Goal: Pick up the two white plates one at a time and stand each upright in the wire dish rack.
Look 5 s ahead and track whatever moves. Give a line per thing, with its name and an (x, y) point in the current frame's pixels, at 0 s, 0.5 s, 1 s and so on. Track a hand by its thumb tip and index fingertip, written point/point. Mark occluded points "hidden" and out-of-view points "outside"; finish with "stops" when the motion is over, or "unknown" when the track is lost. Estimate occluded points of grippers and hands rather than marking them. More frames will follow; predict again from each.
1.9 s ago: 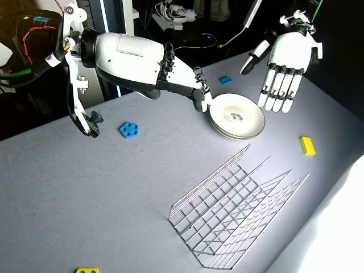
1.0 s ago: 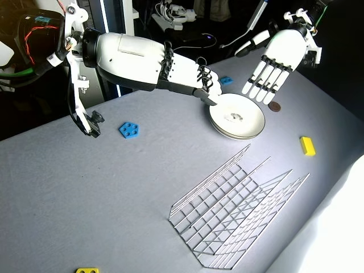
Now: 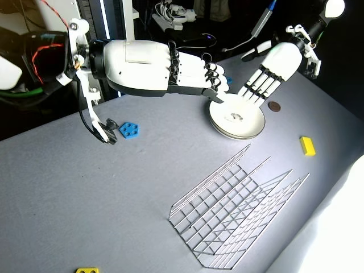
white plate: (237, 115) (237, 115) (237, 115) (237, 115) (235, 117) (229, 121) stops
left robot hand: (167, 88)/(221, 89) (172, 76)/(227, 71) (171, 76)/(225, 68) (169, 85)/(220, 82) (172, 89)/(220, 86) (172, 108)/(229, 84) (180, 128)/(234, 102) (190, 130)/(239, 107) (199, 133)/(243, 112) (209, 134)/(243, 118) (212, 134)/(232, 123)
right robot hand: (242, 59)/(237, 98) (239, 64)/(236, 102) (237, 68)/(234, 105) (238, 71)/(235, 106) (233, 74)/(231, 109) (225, 78)/(222, 114) (222, 80)/(220, 115) (222, 81)/(220, 115) (222, 81)/(221, 115) (222, 81)/(221, 115) (224, 81)/(224, 115)

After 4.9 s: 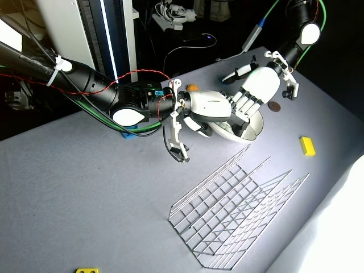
white plate: (229, 122) (230, 121) (230, 117) (228, 109) (232, 101) (241, 95) (252, 101) (261, 111) (256, 127) (250, 152) (242, 180)
left robot hand: (212, 135)/(233, 123) (213, 128)/(230, 119) (214, 121)/(229, 113) (215, 109)/(231, 101) (221, 97)/(237, 91) (230, 85)/(248, 87) (241, 85)/(260, 87) (248, 89)/(269, 91) (247, 105)/(269, 107) (246, 129)/(268, 136) (243, 155)/(262, 167)
right robot hand: (222, 81)/(222, 115) (228, 79)/(231, 111) (237, 73)/(243, 106) (248, 62)/(259, 98) (258, 53)/(271, 92) (267, 45)/(276, 89) (267, 48)/(275, 90) (265, 53)/(273, 93) (253, 59)/(262, 98) (240, 69)/(252, 106) (238, 75)/(248, 111)

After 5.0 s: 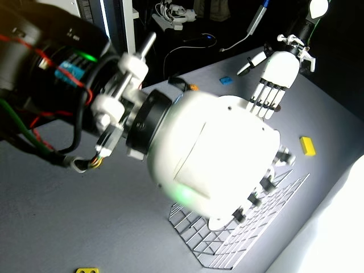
white plate: (242, 180) (235, 192) (239, 202) (232, 210) (225, 219) (220, 226) stops
left robot hand: (243, 155)/(262, 167) (239, 167)/(257, 180) (243, 175)/(260, 191) (238, 182)/(254, 197) (232, 190)/(248, 204) (226, 203)/(241, 216) (230, 201)/(247, 215) (236, 198)/(258, 221) (241, 194)/(268, 226) (246, 172)/(289, 197) (252, 138)/(315, 144)

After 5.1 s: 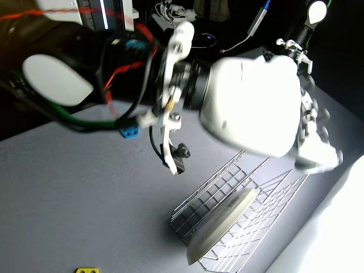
white plate: hidden (245, 115) (246, 115) (246, 115) (246, 115) (246, 115) (246, 115) (247, 115) (249, 113) (255, 117) (261, 127)
left robot hand: (253, 131)/(321, 134) (217, 107)/(270, 85) (204, 119)/(263, 102) (214, 123)/(268, 104) (222, 125)/(271, 106) (225, 125)/(269, 109) (227, 126)/(264, 114) (234, 129)/(255, 119) (236, 125)/(255, 114) (246, 121)/(262, 113) (252, 120)/(269, 118)
right robot hand: (237, 76)/(247, 111) (234, 77)/(246, 113) (234, 77)/(246, 113) (234, 77)/(246, 113) (234, 77)/(246, 113) (234, 77)/(246, 113) (234, 77)/(246, 113) (234, 77)/(246, 113) (235, 77)/(247, 113) (243, 72)/(254, 109) (253, 64)/(266, 101)

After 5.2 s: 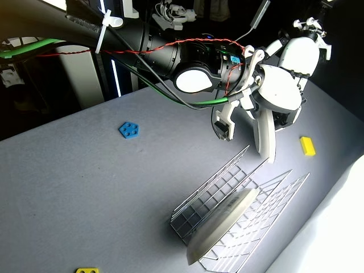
white plate: (264, 130) (262, 124) (269, 118) (279, 123) (282, 113) (278, 115) (271, 120) (265, 131) (262, 144) (266, 150) (268, 154)
left robot hand: (254, 120)/(271, 119) (253, 114)/(270, 115) (262, 106)/(279, 110) (272, 108)/(290, 112) (275, 98)/(293, 103) (273, 99)/(290, 106) (266, 104)/(283, 112) (261, 115)/(277, 124) (260, 128)/(276, 138) (266, 135)/(281, 146) (268, 138)/(283, 150)
right robot hand: (257, 60)/(271, 97) (259, 57)/(273, 95) (262, 56)/(275, 95) (268, 58)/(280, 98) (271, 57)/(284, 97) (269, 57)/(283, 97) (268, 58)/(282, 97) (266, 62)/(282, 99) stops

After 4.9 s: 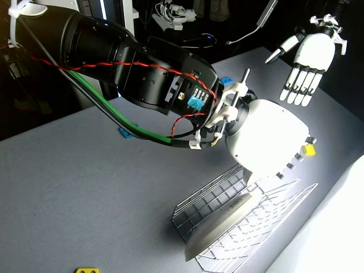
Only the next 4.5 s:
white plate: (222, 226) (222, 226) (222, 226) (222, 226) (222, 226) (215, 229) (213, 230) (214, 230) (217, 229) (217, 229)
white plate: (268, 153) (267, 157) (265, 160) (262, 164) (259, 166) (255, 169) (254, 169) stops
left robot hand: (268, 138)/(283, 149) (269, 140)/(283, 153) (266, 144)/(280, 158) (263, 148)/(276, 162) (260, 150)/(273, 164) (256, 153)/(269, 167) (255, 150)/(272, 164) (251, 147)/(282, 166) (252, 142)/(299, 161) (254, 134)/(310, 143)
right robot hand: (266, 63)/(282, 100) (264, 62)/(279, 99) (262, 61)/(277, 99) (262, 61)/(277, 99) (261, 61)/(276, 99) (261, 61)/(275, 99) (259, 61)/(273, 98) (259, 61)/(273, 98) (258, 61)/(271, 97) (253, 60)/(267, 93)

